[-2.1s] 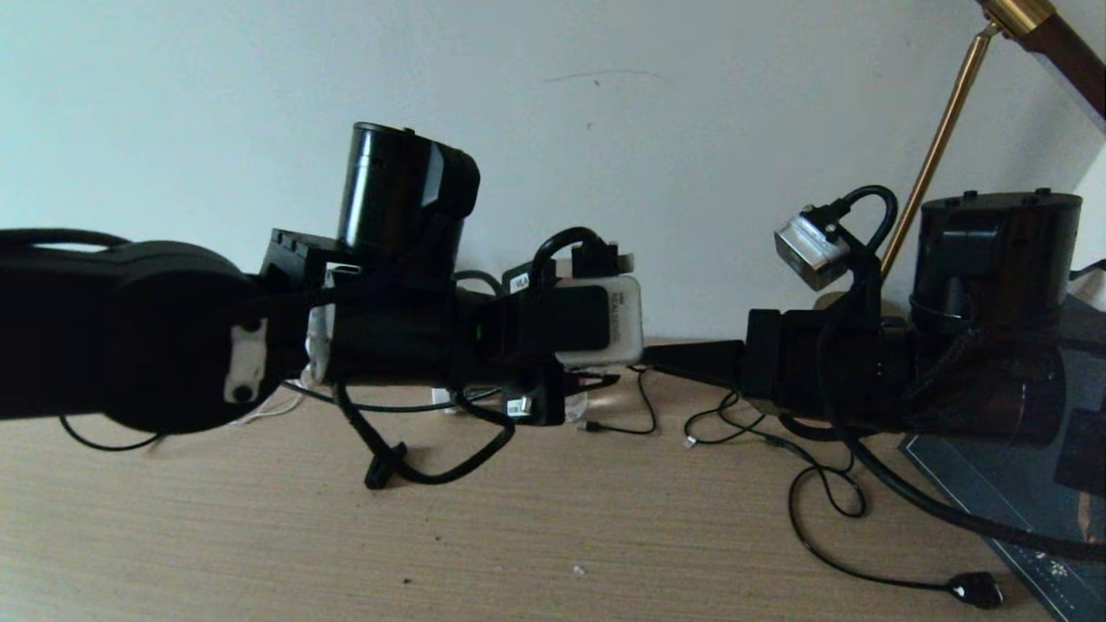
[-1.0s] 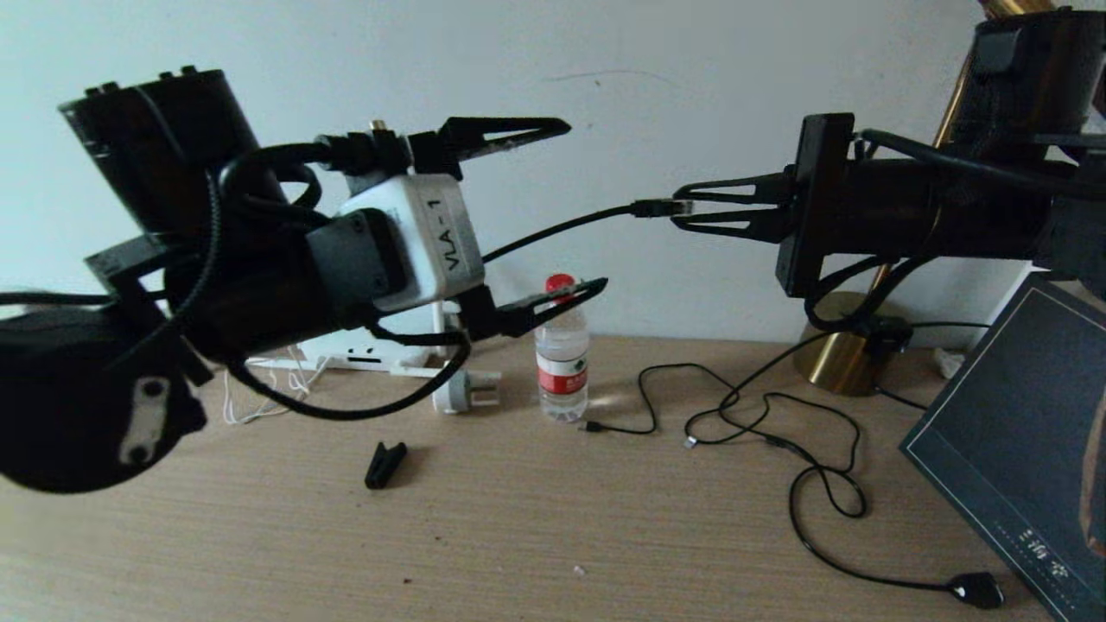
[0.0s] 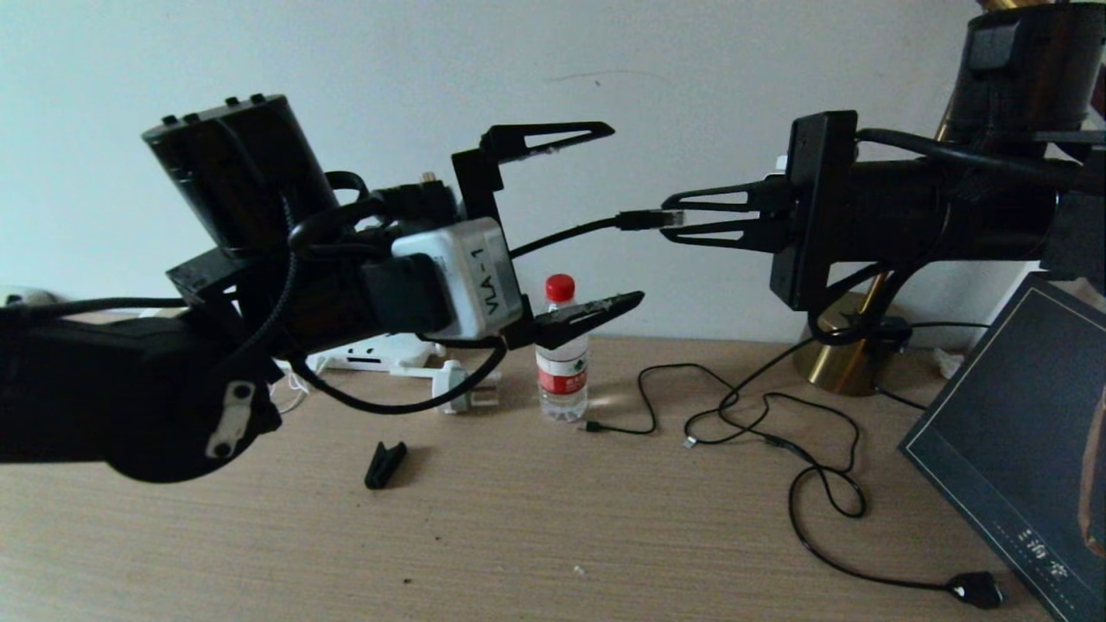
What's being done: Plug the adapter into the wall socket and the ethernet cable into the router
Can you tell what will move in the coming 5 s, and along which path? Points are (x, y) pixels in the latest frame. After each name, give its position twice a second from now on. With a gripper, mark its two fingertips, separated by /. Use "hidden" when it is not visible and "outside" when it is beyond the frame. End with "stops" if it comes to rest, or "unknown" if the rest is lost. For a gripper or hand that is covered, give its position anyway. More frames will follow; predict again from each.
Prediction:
black ethernet cable: (574, 230) (582, 230) (584, 230) (584, 231) (584, 232) (571, 261) (416, 300) (319, 337) (281, 353) (292, 341) (302, 328)
robot's left gripper: (601, 124)/(630, 282) (622, 125)/(650, 289) (626, 135)/(651, 285) (633, 207)/(636, 219) (633, 211)/(635, 219) (622, 235)/(623, 243) (521, 210)/(525, 216) (380, 213)/(384, 214) (306, 273)/(310, 273) (344, 255)/(348, 256) (400, 247)/(404, 253)
robot's right gripper: (655, 212)/(655, 224) (646, 215)/(646, 228) (646, 216)/(646, 229) (650, 214)/(650, 227) (649, 214)/(649, 227) (650, 169)/(648, 266) (720, 214)/(724, 314) (900, 328)/(937, 341) (1047, 452)/(1050, 452) outside (901, 326)/(902, 328)

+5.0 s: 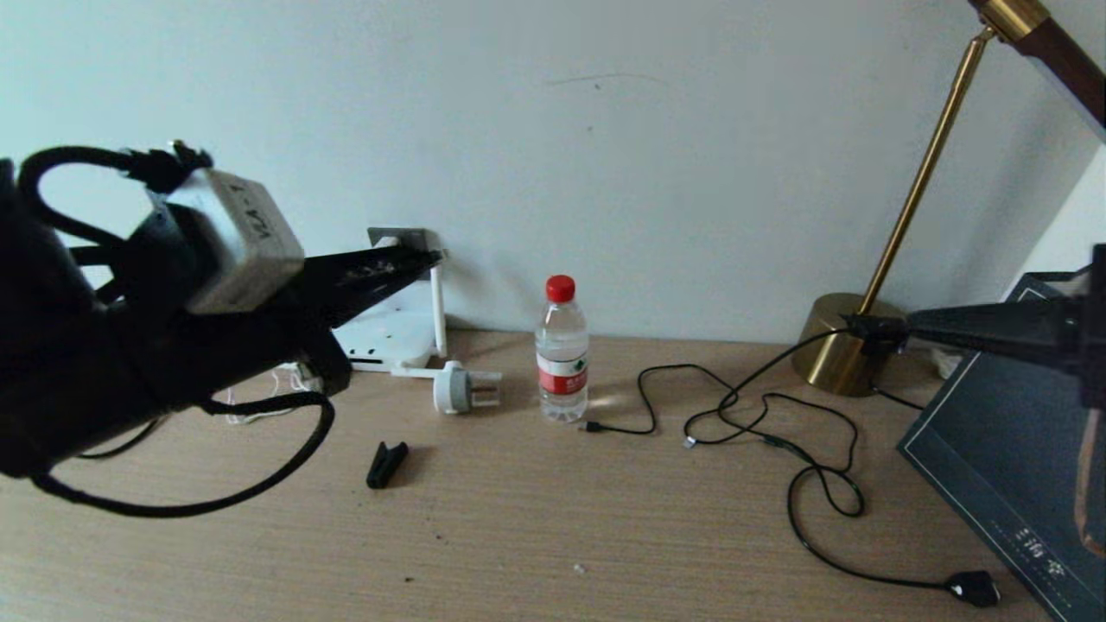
black ethernet cable: (302, 328) (389, 292) (475, 256) (527, 232) (528, 228) (520, 242) (516, 244) stops
robot's left gripper: (400, 247)/(404, 253) (508, 218)/(510, 225) (581, 190)/(582, 197) (622, 190)/(622, 198) (619, 191)/(620, 198) (607, 203)/(608, 211) (600, 204)/(601, 212) (601, 200)/(602, 207) (602, 202)/(603, 209) (602, 215)/(603, 222) (601, 213)/(602, 220)
robot's right gripper: (901, 326)/(902, 328) (707, 272)/(711, 295) (721, 203)/(730, 307) (714, 134)/(716, 288) (658, 123)/(669, 292) (622, 129)/(640, 304) (608, 171)/(624, 292) (615, 237)/(615, 240) (615, 240)/(615, 243) (609, 189)/(622, 280) (606, 156)/(627, 301)

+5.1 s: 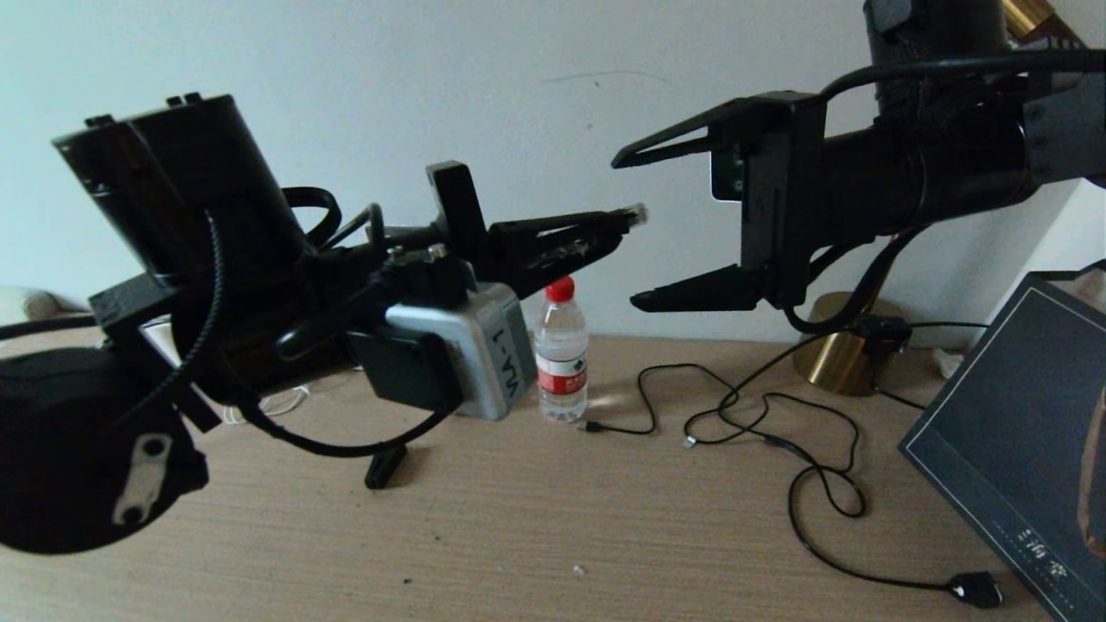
robot's right gripper: (604, 156)/(625, 301) (614, 231)/(615, 238) (614, 232)/(615, 236) (606, 185)/(621, 284) (605, 158)/(626, 301) (616, 234)/(617, 238) (613, 236)/(614, 240) (611, 237)/(612, 241) (603, 241)/(605, 253) (594, 185)/(614, 294) (595, 178)/(616, 292)

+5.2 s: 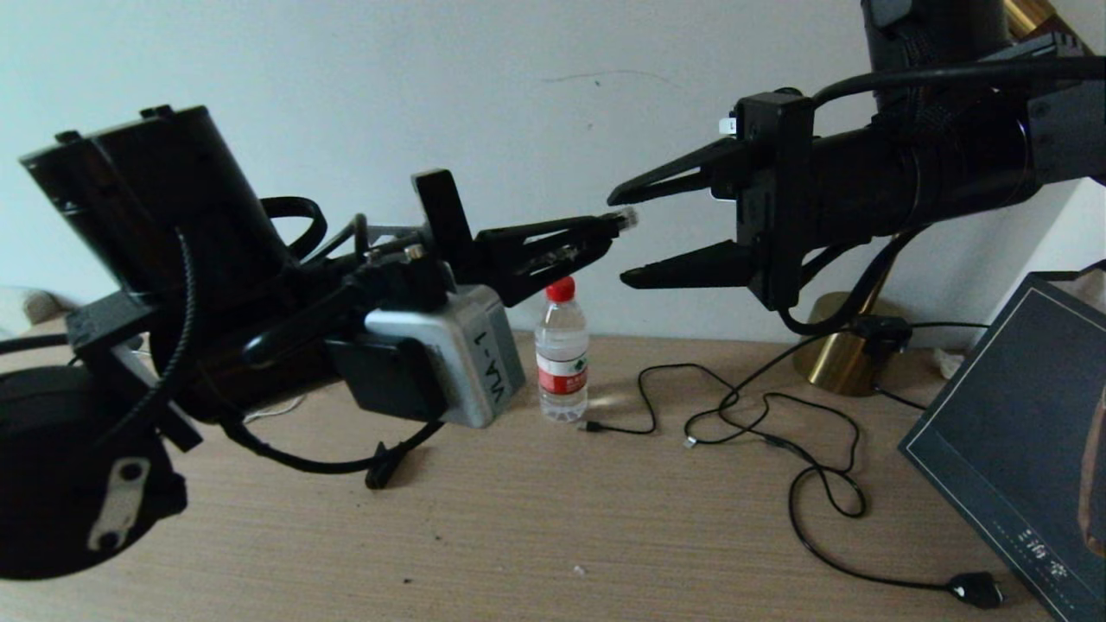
black ethernet cable: (505, 259) (512, 266) (518, 273) (531, 263) (544, 254) (552, 227) (559, 211) (561, 197) (553, 185) stops
robot's left gripper: (593, 217)/(594, 225) (594, 218)/(595, 225) (591, 203)/(596, 233) (590, 164)/(607, 281) (571, 133)/(594, 286) (593, 103)/(622, 270) (607, 90)/(638, 259) (591, 53)/(637, 225) (579, 55)/(628, 222) (579, 58)/(627, 224) (593, 107)/(617, 187)
robot's right gripper: (598, 198)/(612, 277) (605, 235)/(607, 243) (605, 236)/(607, 244) (615, 225)/(617, 233) (634, 208)/(635, 216) (636, 179)/(637, 188) (632, 177)/(632, 186) (633, 166)/(633, 175) (635, 132)/(635, 141) stops

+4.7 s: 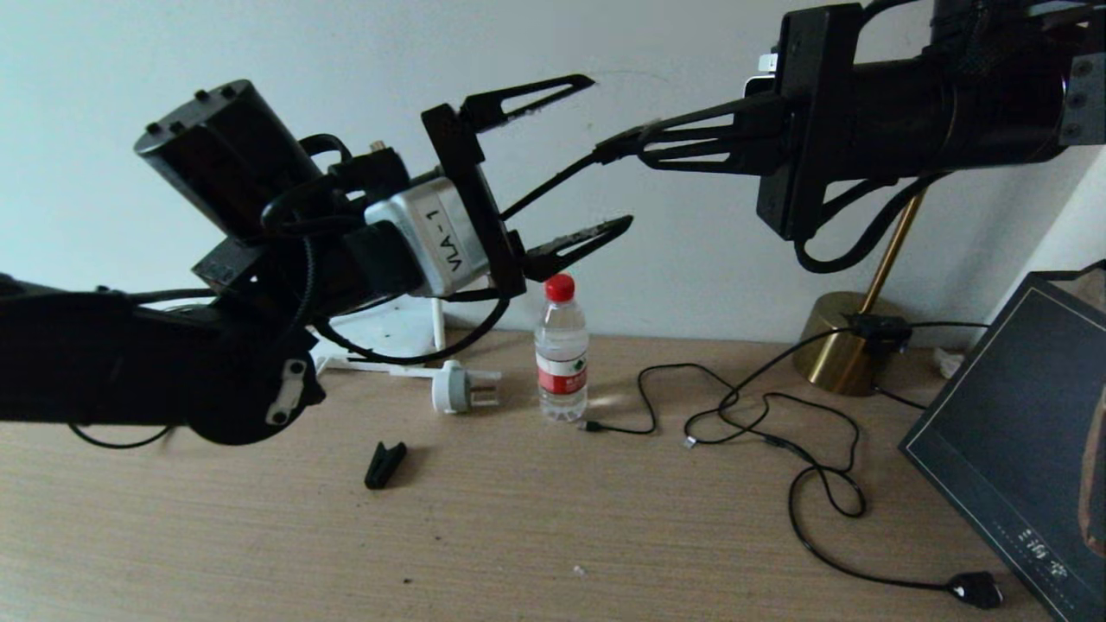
black ethernet cable: (553, 185) (551, 185) (548, 183) (439, 229) (276, 289) (228, 318) (184, 340) (174, 393) (188, 456) (195, 475) (219, 474)
robot's left gripper: (584, 79)/(622, 209) (605, 145)/(607, 153) (605, 145)/(607, 153) (526, 135)/(529, 141) (358, 134)/(361, 135) (299, 187)/(302, 187) (249, 201)/(252, 200) (259, 268)/(262, 268) (261, 348)/(266, 348) (266, 363)/(271, 363) (293, 369)/(297, 369)
robot's right gripper: (631, 138)/(631, 147) (625, 143)/(625, 152) (615, 144)/(616, 176) (618, 121)/(629, 230) (733, 220)/(765, 261) (964, 351)/(965, 351) outside outside outside outside outside

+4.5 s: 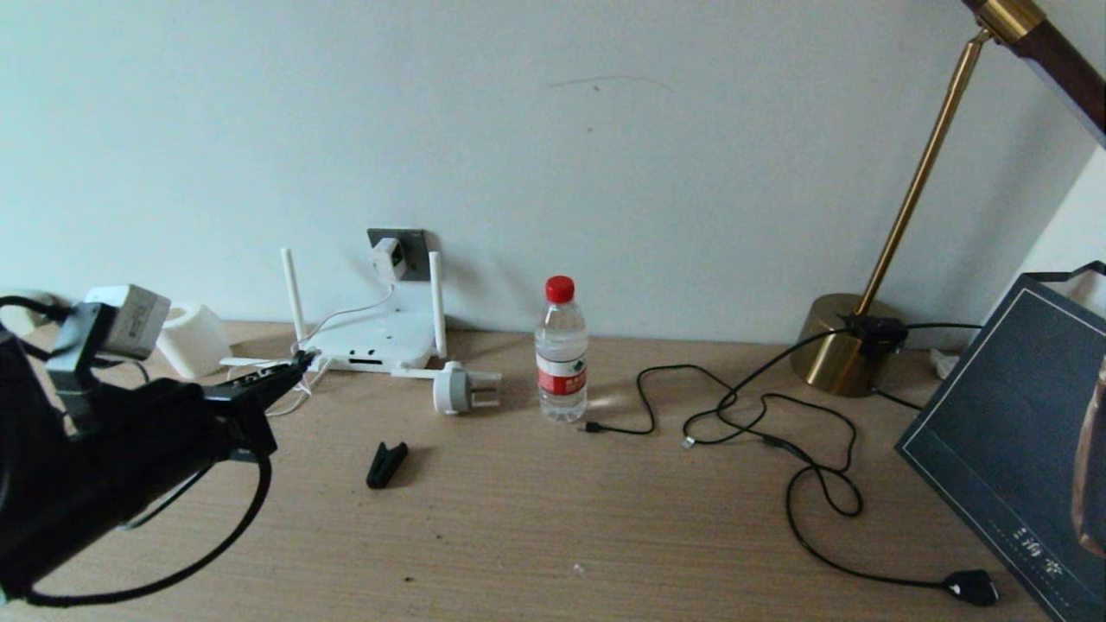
black ethernet cable: (194, 475) (217, 474) (241, 474) (257, 471) (267, 467) (268, 465) stops
robot's left gripper: (267, 364)/(271, 364) (290, 368)/(294, 368) (312, 381)/(316, 381) (311, 384)/(315, 384) (326, 381)/(329, 381) (327, 378)/(330, 378) (326, 377)/(329, 377) stops

